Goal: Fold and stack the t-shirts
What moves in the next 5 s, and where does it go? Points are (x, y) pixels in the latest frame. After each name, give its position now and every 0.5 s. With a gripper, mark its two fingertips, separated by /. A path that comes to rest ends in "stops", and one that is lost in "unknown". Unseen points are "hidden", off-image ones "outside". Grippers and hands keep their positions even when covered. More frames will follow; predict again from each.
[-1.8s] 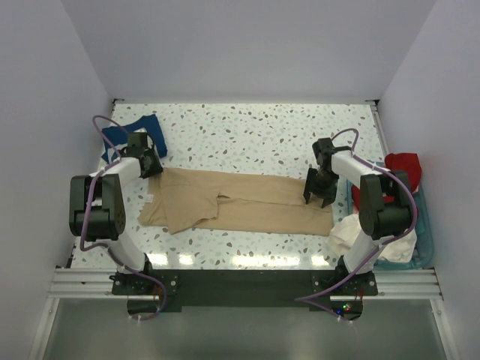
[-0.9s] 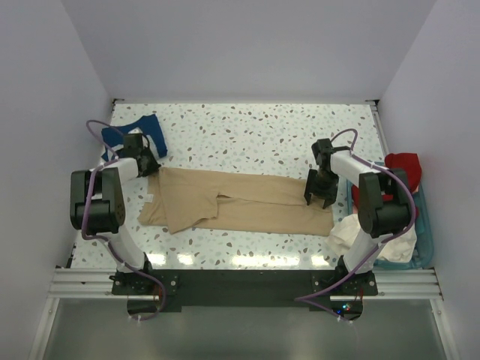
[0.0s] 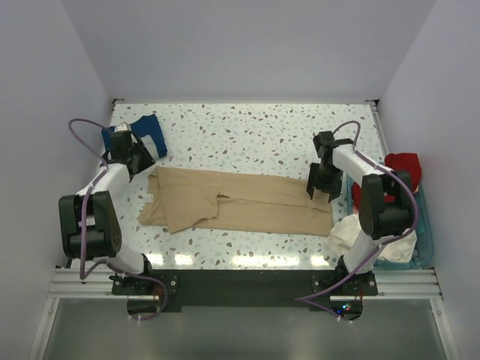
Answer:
tan t-shirt: (235, 201) (235, 201) (240, 197) (248, 193) (254, 190) (254, 193) (254, 192) (249, 185) (244, 179) stops
robot's left gripper: (145, 165)/(153, 160) (177, 188)/(187, 183) (189, 183)/(198, 177) (213, 159)/(222, 155) (223, 141)/(231, 138) (222, 141)/(232, 139) (219, 159)/(228, 155) (225, 146)/(234, 142) (227, 135)/(236, 134) (222, 117)/(233, 116) (202, 197)/(214, 196)
robot's right gripper: (313, 198)/(328, 201) (306, 197)/(321, 199) (306, 206)/(320, 209) (303, 223)/(318, 226) (283, 241)/(299, 243) (281, 221)/(297, 221) (286, 243)/(300, 242) (270, 246)/(285, 244) (243, 243)/(259, 241) (253, 239)/(270, 235) (265, 248)/(275, 246)

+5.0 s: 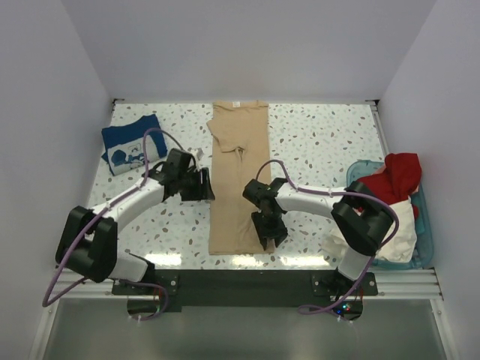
robot's left gripper: (201, 198)/(214, 197) (198, 239)/(211, 238) (204, 249)/(216, 247) (212, 254)/(220, 253) (214, 256)/(215, 256) (214, 257)/(215, 257) (204, 257)/(215, 256) (209, 256)/(217, 256) (216, 257)/(216, 257) (214, 256)/(214, 256) (214, 251)/(214, 251)
robot's right gripper: (265, 248)/(275, 246) (270, 250)/(274, 249) (270, 252)/(273, 251) (271, 253)/(274, 252) (273, 255)/(278, 254) (282, 256)/(289, 255) (275, 251)/(284, 249) (273, 255)/(281, 253) (276, 255)/(276, 255) (279, 257)/(279, 257) (281, 256)/(281, 256)

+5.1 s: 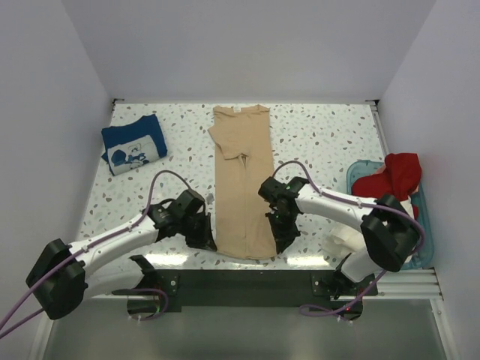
tan t-shirt: (243, 182) (243, 169) (244, 161) (244, 155) (243, 154) (243, 154) (243, 154) (243, 154) (243, 154) (243, 155) (241, 158)
robot's left gripper: (215, 249)/(215, 249) (218, 220)/(218, 220) (220, 185)/(220, 185) (216, 161)/(216, 161) (208, 153)/(219, 151) (207, 182)/(217, 180) (205, 196)/(215, 194) (209, 200)/(218, 197) (215, 199)/(220, 198) (215, 201)/(215, 201) (214, 203)/(214, 203)
robot's right gripper: (279, 252)/(279, 252) (276, 224)/(276, 224) (267, 189)/(267, 189) (266, 166)/(266, 166) (264, 154)/(278, 158) (270, 171)/(282, 174) (272, 194)/(280, 196) (274, 198)/(277, 199) (274, 198)/(276, 199) (276, 198)/(276, 198) (278, 196)/(278, 196)

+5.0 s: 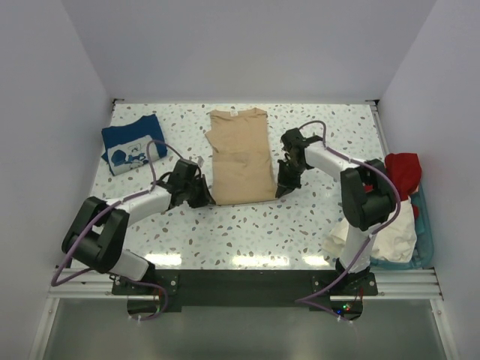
tan t-shirt: (241, 157) (241, 169) (244, 181) (247, 177) (248, 171) (247, 169) (246, 168) stops
robot's left gripper: (214, 203)/(214, 203) (207, 208)/(207, 208) (207, 206)/(207, 206) (214, 178)/(214, 178) (213, 157)/(213, 157) (212, 149)/(212, 149) (211, 149)/(211, 149) (201, 144)/(212, 140) (201, 164)/(212, 160) (208, 168)/(218, 163) (211, 174)/(221, 169)
robot's right gripper: (278, 196)/(278, 196) (279, 205)/(279, 205) (287, 208)/(287, 208) (286, 175)/(286, 175) (284, 147)/(284, 147) (279, 140)/(279, 140) (275, 139)/(275, 139) (268, 133)/(283, 136) (265, 152)/(281, 154) (251, 173)/(266, 174) (250, 178)/(266, 179)

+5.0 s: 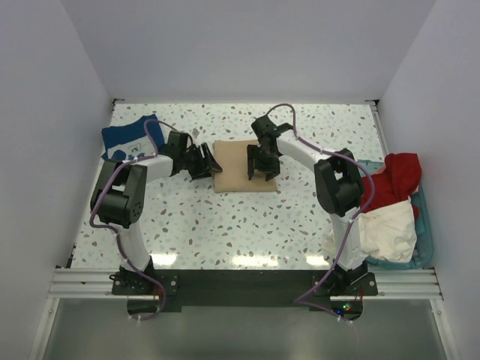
tan t-shirt: (245, 166) (245, 166) (245, 166) (228, 162) (200, 153) (175, 137) (157, 128) (151, 126) (147, 129) (138, 136) (133, 144)
robot's left gripper: (211, 174)/(221, 169) (215, 171)/(226, 166) (228, 171)/(229, 171) (213, 164)/(214, 164) (183, 148)/(185, 149) (162, 132)/(163, 132) (146, 112)/(147, 112) (137, 113)/(139, 113) (130, 121)/(131, 121) (117, 135)/(118, 135) (91, 144)/(111, 137)
robot's right gripper: (250, 178)/(266, 179) (250, 178)/(266, 179) (250, 179)/(266, 180) (251, 181)/(267, 182) (255, 190)/(271, 190) (257, 192)/(273, 193) (257, 193)/(273, 193) stops

